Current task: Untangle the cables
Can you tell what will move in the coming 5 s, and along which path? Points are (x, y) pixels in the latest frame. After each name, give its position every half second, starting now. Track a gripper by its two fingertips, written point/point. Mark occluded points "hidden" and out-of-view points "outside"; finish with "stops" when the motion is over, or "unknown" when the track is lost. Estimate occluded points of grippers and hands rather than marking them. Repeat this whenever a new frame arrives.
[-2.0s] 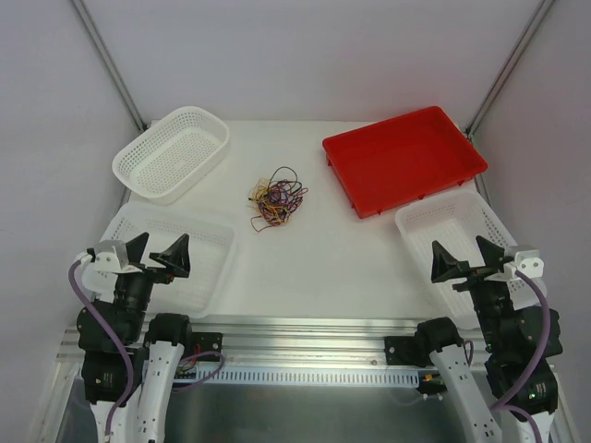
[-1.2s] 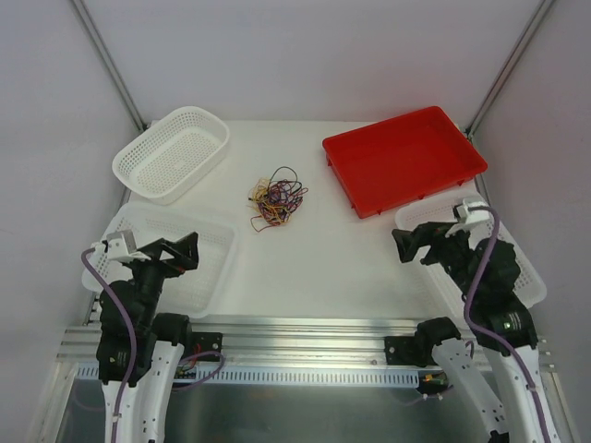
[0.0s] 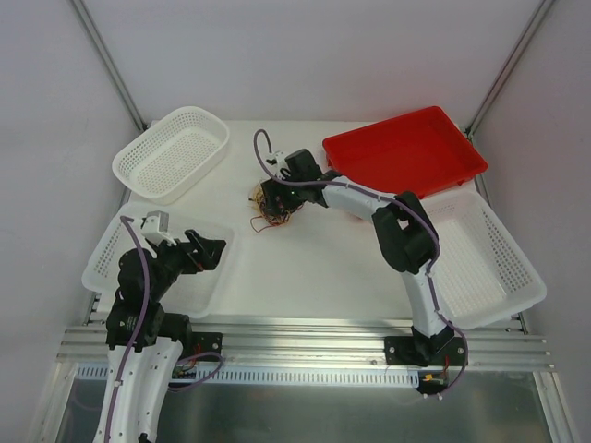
thin red cable: (272, 209) (293, 227) (306, 240) (314, 248) (321, 256) (320, 256) (301, 243) (274, 219) (282, 226) (310, 253) (319, 269)
flat black cable: (279, 196) (300, 217) (313, 232) (320, 241) (326, 250) (326, 252) (316, 244) (338, 249) (338, 252) (333, 257) (333, 257)
dark brown cable: (281, 197) (304, 219) (318, 234) (326, 243) (334, 251) (337, 252) (344, 254) (353, 258) (357, 259) stops
dark red cable: (282, 200) (303, 221) (317, 236) (326, 246) (334, 254) (336, 255) (339, 261) (344, 265) (349, 265) (354, 265) (354, 265)
yellow cable: (269, 201) (289, 216) (301, 228) (308, 238) (314, 247) (317, 247) (322, 247) (332, 248) (336, 250) stops
purple cable: (284, 198) (301, 216) (313, 229) (321, 238) (328, 246) (331, 246) (340, 248) (350, 250) (353, 252) stops
robot's left gripper: (196, 242)/(223, 240) (206, 244)/(231, 243) (239, 251)/(262, 255) (263, 258)/(288, 269) (275, 265)/(293, 277) (282, 269)/(282, 269) (237, 206)/(237, 206) (183, 161)/(184, 161) (182, 152)/(183, 152) (254, 224)/(254, 224) (256, 246)/(283, 255)
robot's right gripper: (267, 213)/(285, 203) (298, 226)/(298, 225) (313, 246)/(314, 246) (318, 252)/(318, 252) (318, 255)/(319, 255) (320, 255)/(321, 255) (339, 258)/(340, 258) (350, 264)/(351, 264) (355, 265)/(357, 265) (352, 256)/(375, 255) (350, 254)/(375, 249)

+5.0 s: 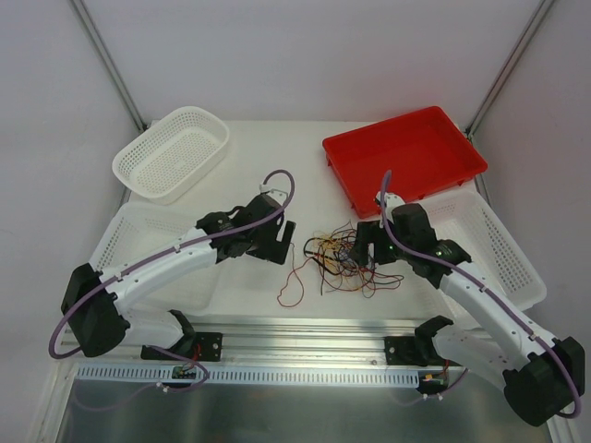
thin red cable: (319, 270) (319, 270) (319, 271) (315, 273) (314, 268) (284, 233) (250, 209) (218, 188) (208, 159) (203, 113) (174, 72)
flat black cable: (333, 257) (333, 257) (333, 257) (334, 258) (334, 258) (347, 251) stops
dark brown cable: (361, 261) (361, 261) (361, 261) (362, 261) (363, 264) (373, 265) (380, 270) stops
dark red cable: (354, 265) (354, 265) (354, 265) (355, 266) (355, 267) (359, 264) (365, 265) (369, 267) stops
yellow cable: (337, 253) (337, 253) (337, 253) (338, 254) (339, 255) (350, 253) (355, 253) (358, 256) (358, 260) stops
purple cable: (356, 253) (356, 253) (356, 253) (357, 254) (358, 255) (367, 257) (373, 259) (378, 262) stops
robot's left gripper: (258, 246)/(285, 255) (287, 259)/(306, 269) (300, 264)/(307, 269) (296, 270)/(296, 271) (293, 256)/(293, 257) (245, 201)/(245, 201) (169, 158)/(170, 158) (128, 132)/(129, 132) (183, 114)/(184, 114) (174, 55)/(175, 55) (126, 14)/(126, 13)
robot's right gripper: (350, 254)/(375, 249) (348, 256)/(372, 251) (350, 258)/(375, 252) (339, 262)/(363, 255) (335, 260)/(355, 256) (352, 254)/(366, 254) (362, 256)/(376, 258) (369, 260)/(384, 263) (348, 253)/(374, 252) (340, 246)/(366, 238) (333, 251)/(358, 243)

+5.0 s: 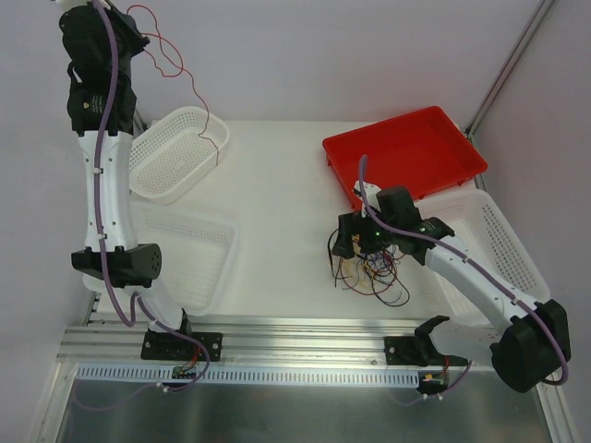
thin red cable: (176, 73) (157, 81) (177, 128) (181, 150) (177, 156) stops
flat black cable: (351, 252) (351, 252) (351, 252) (351, 252) (351, 252) (351, 252) (351, 252) (345, 254) (326, 262) stops
dark brown cable: (381, 272) (381, 272) (381, 272) (381, 272) (381, 272) (381, 272) (381, 272) (378, 273) (366, 274) stops
dark red cable: (370, 269) (370, 269) (370, 269) (370, 269) (370, 269) (370, 269) (370, 269) (365, 270) (351, 273) stops
yellow cable: (356, 261) (356, 261) (356, 261) (356, 261) (356, 261) (356, 261) (356, 261) (351, 265) (337, 269) stops
purple cable: (377, 262) (377, 262) (377, 262) (377, 262) (377, 262) (377, 262) (377, 262) (371, 262) (356, 263) stops
robot's left gripper: (129, 17)/(130, 16) (100, 18)/(101, 18) (147, 104)/(148, 104) (158, 144)/(162, 141) (143, 151)/(164, 138) (216, 182)/(245, 176) (250, 243)/(277, 242) (259, 257)/(287, 258) (259, 260)/(287, 261) (271, 264)/(294, 264) (292, 253)/(308, 254)
robot's right gripper: (333, 251)/(358, 243) (330, 249)/(354, 241) (329, 250)/(353, 242) (329, 253)/(353, 245) (336, 250)/(362, 241) (345, 262)/(372, 256) (338, 266)/(363, 263) (339, 257)/(359, 256) (317, 269)/(317, 269) (326, 276)/(326, 276) (323, 277)/(324, 277)

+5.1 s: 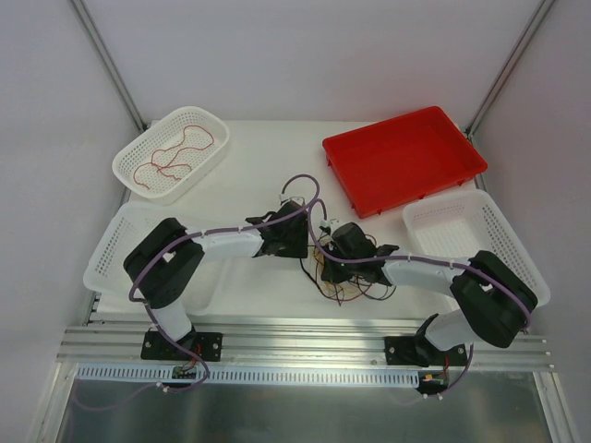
flat black cable: (324, 264) (326, 264) (311, 254) (273, 207) (203, 172) (162, 194) (176, 246) (177, 253) (177, 259) stops
dark brown cable: (363, 273) (362, 274) (371, 271) (377, 267) (375, 264) (375, 264) (375, 264) (372, 264) (366, 265) (352, 267) (352, 265)
dark red cable: (346, 274) (347, 275) (354, 273) (358, 271) (357, 269) (357, 269) (357, 269) (356, 269) (355, 269) (347, 266) (345, 265)
yellow cable: (334, 270) (335, 271) (350, 265) (364, 264) (366, 263) (366, 263) (365, 263) (361, 265) (346, 259) (326, 261) (324, 259)
purple cable: (354, 260) (354, 260) (359, 255) (361, 247) (358, 245) (358, 245) (358, 245) (355, 246) (349, 251) (340, 249) (340, 245)
robot's left gripper: (295, 252)/(307, 253) (307, 248)/(308, 249) (287, 233)/(287, 234) (226, 156)/(227, 156) (125, 108)/(126, 108) (117, 132)/(117, 132) (141, 218)/(142, 218) (131, 238)/(132, 238) (122, 250)/(151, 234) (168, 237)/(202, 226) (247, 236)/(280, 238)
robot's right gripper: (322, 277)/(323, 277) (322, 279)/(322, 279) (342, 269)/(342, 269) (366, 270)/(366, 270) (364, 269)/(364, 269) (362, 269)/(363, 269) (359, 270)/(360, 270) (355, 269)/(356, 269) (339, 262)/(341, 262) (313, 256)/(333, 251) (357, 257)/(374, 256)

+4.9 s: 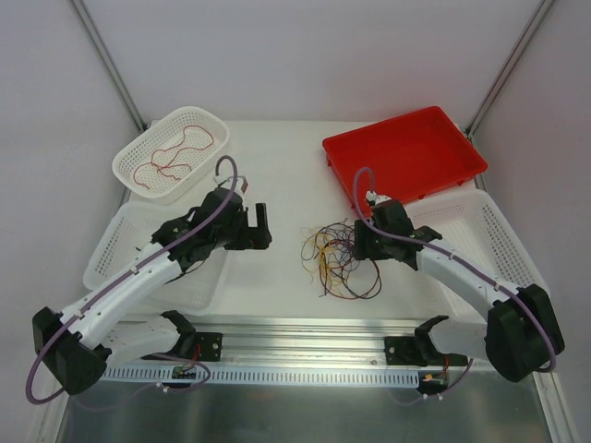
dark brown cable: (352, 265) (352, 265) (353, 260) (357, 250) (383, 216) (420, 206) (381, 238) (356, 260) (354, 261) (355, 260) (349, 252)
dark red cable: (345, 265) (344, 265) (345, 264) (341, 262) (322, 251) (310, 250) stops
yellow cable: (324, 258) (324, 259) (324, 262) (319, 262) (299, 255) (289, 252) (284, 251) stops
purple cable: (340, 246) (343, 245) (347, 245) (345, 243) (329, 231) (323, 233) (314, 232) stops
robot's left gripper: (238, 237)/(271, 237) (291, 237)/(322, 243) (312, 244)/(342, 251) (307, 242)/(328, 247) (288, 236)/(308, 238) (275, 233)/(295, 233) (264, 240)/(293, 240) (280, 229)/(312, 239) (324, 249)/(343, 278) (356, 263)/(357, 268) (358, 236)/(358, 236)
robot's right gripper: (353, 253)/(371, 252) (366, 262)/(367, 262) (370, 246)/(370, 246) (384, 230)/(384, 230) (439, 202)/(439, 202) (475, 191)/(475, 191) (409, 201)/(410, 201) (373, 232)/(373, 232) (366, 230)/(366, 230) (365, 232)/(365, 232) (366, 234)/(394, 226)

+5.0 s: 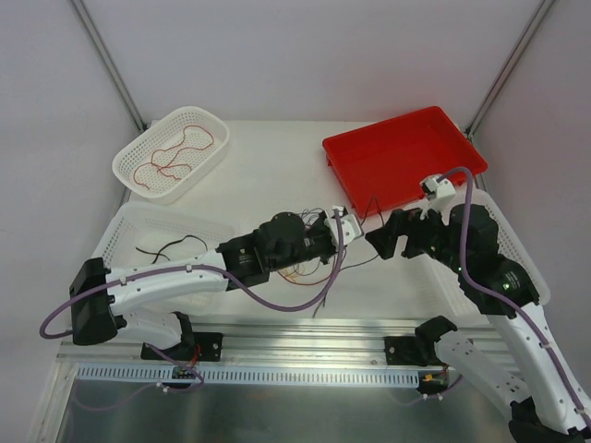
dark brown cable: (349, 251) (271, 219) (192, 188) (170, 205) (164, 237) (174, 260) (175, 263) stops
robot's left gripper: (358, 232)/(358, 232) (325, 163)/(325, 163) (197, 130)/(198, 130) (156, 165)/(157, 165) (150, 212)/(151, 211) (170, 243)/(171, 242) (159, 246)/(181, 226) (144, 239)/(168, 219) (168, 261)/(186, 244) (170, 240)/(193, 222) (222, 238)/(251, 233)
robot's right gripper: (368, 234)/(397, 226) (398, 228)/(432, 220) (388, 227)/(422, 220) (379, 227)/(411, 220) (373, 233)/(403, 224) (352, 246)/(379, 239) (345, 251)/(371, 244) (334, 250)/(360, 241) (327, 252)/(352, 243) (321, 240)/(344, 234) (326, 235)/(334, 234)

